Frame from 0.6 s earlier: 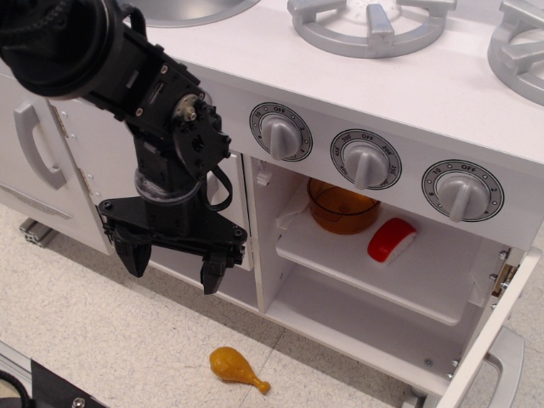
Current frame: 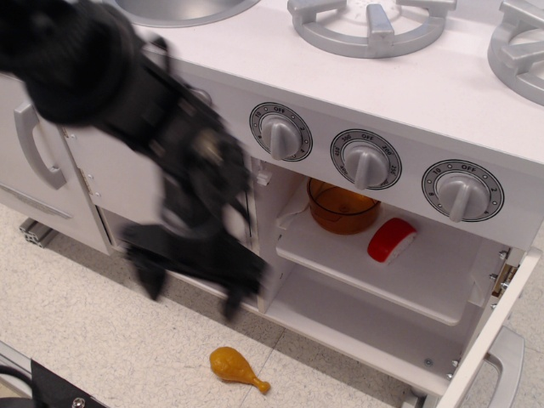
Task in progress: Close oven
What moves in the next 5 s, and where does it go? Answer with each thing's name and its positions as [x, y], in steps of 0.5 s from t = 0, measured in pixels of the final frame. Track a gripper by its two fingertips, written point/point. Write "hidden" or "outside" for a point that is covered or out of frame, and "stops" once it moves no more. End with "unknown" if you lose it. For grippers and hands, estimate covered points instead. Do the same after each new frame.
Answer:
white oven door with window: [469, 401] [469, 401] [469, 401] [469, 401] [406, 392] [364, 372] [361, 365] [360, 363] [357, 331] [363, 299] [366, 295]
black robot gripper: [154, 299]/[229, 321] [238, 345]/[320, 357] [323, 390]/[411, 394] [358, 406]/[446, 406] [299, 365]/[381, 385] [248, 306]/[330, 331] [242, 320]/[321, 344] [244, 354]/[318, 377] [246, 320]/[316, 334] [252, 278]/[318, 283] [241, 273]/[308, 277]

